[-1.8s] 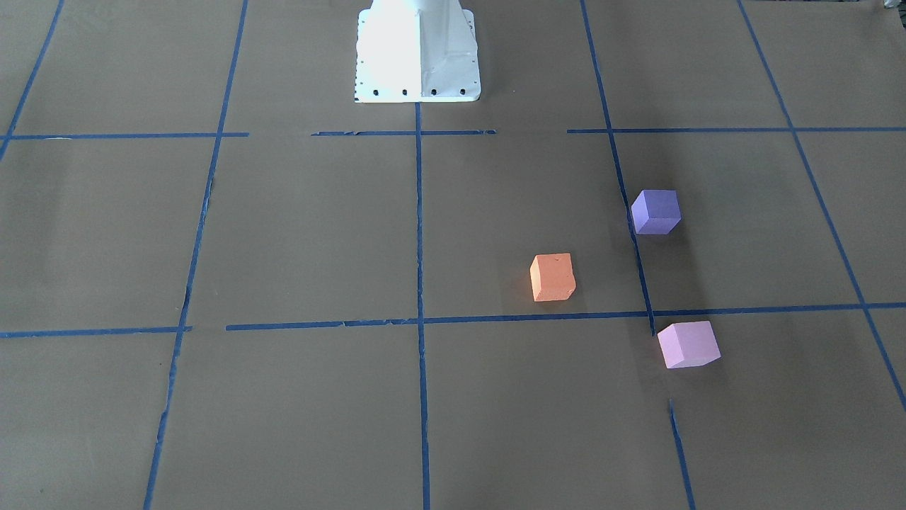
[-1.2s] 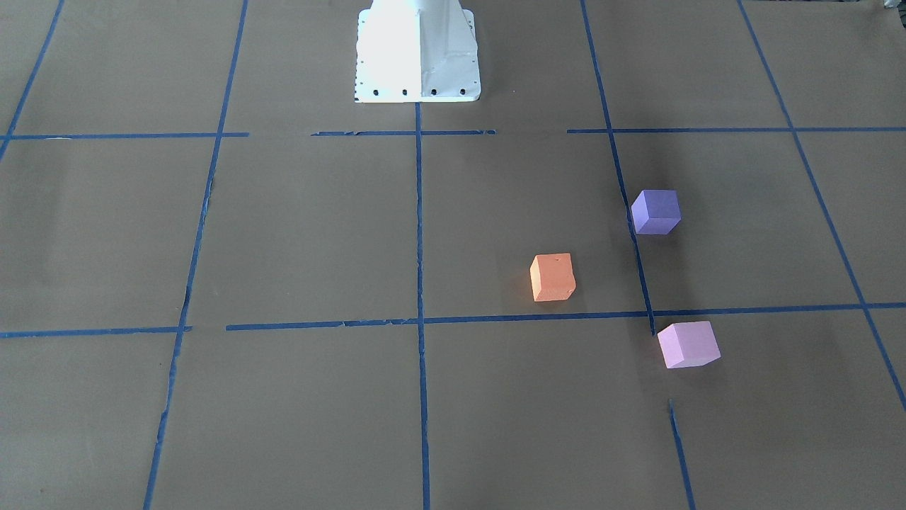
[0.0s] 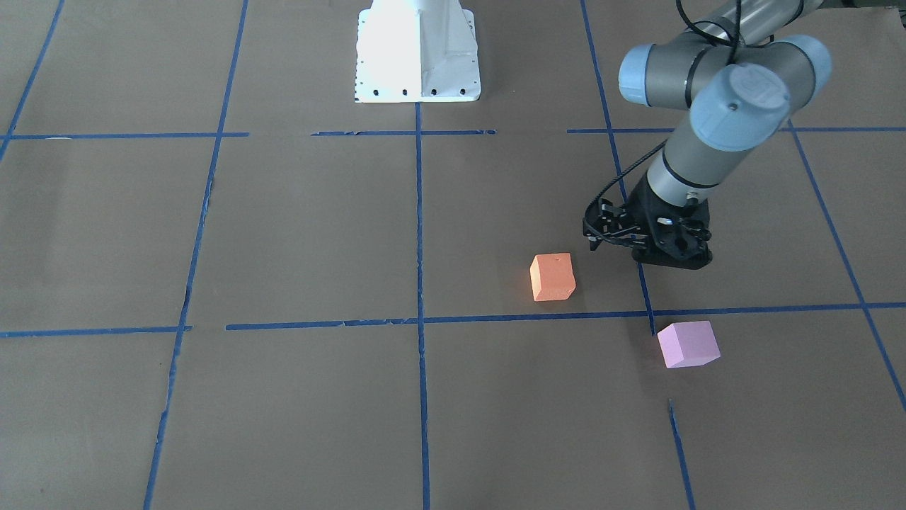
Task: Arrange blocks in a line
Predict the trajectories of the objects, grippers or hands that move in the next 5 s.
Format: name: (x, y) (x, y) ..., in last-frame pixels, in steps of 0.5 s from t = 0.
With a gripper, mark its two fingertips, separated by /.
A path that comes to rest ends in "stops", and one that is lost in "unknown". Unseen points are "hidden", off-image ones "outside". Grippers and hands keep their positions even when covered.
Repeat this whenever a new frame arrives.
orange block: (552, 278) (552, 278) (552, 278) (552, 278) (552, 278) (552, 278) (579, 276) (634, 273) (690, 270) (700, 274) (693, 279)
robot's left gripper: (652, 252)/(597, 243) (596, 249)/(542, 245) (581, 257)/(530, 260) (570, 259)/(522, 262) (570, 269)/(523, 272) (568, 274)/(525, 277) (567, 285)/(538, 287) (632, 273)/(601, 273) (711, 270)/(681, 269) (714, 277)/(684, 276) (700, 279)/(672, 279)

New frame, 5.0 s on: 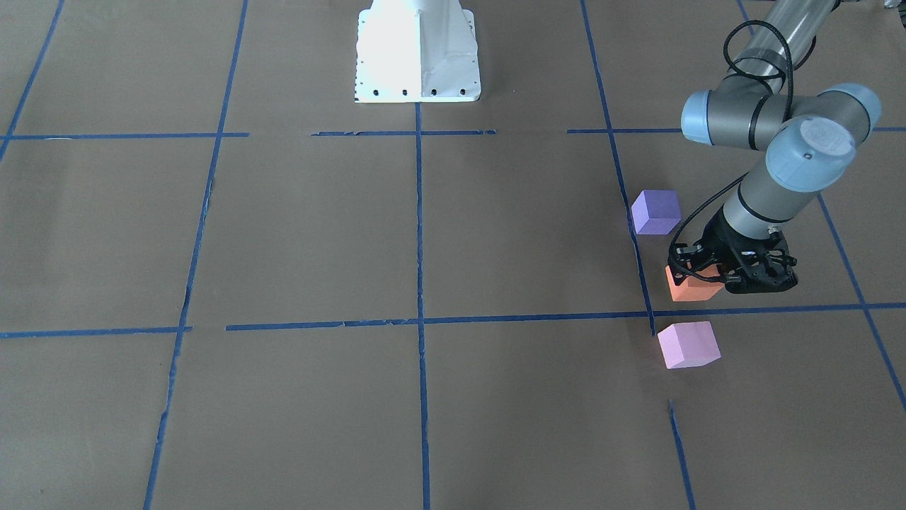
orange block: (694, 279) (685, 277) (677, 276) stops
robot's left gripper: (702, 279)/(674, 280) (681, 277)/(654, 277) (679, 277)/(652, 277) (682, 277)/(652, 277) (690, 273)/(644, 273) (712, 258)/(663, 256) (788, 236)/(732, 234) outside/(865, 232) outside outside outside

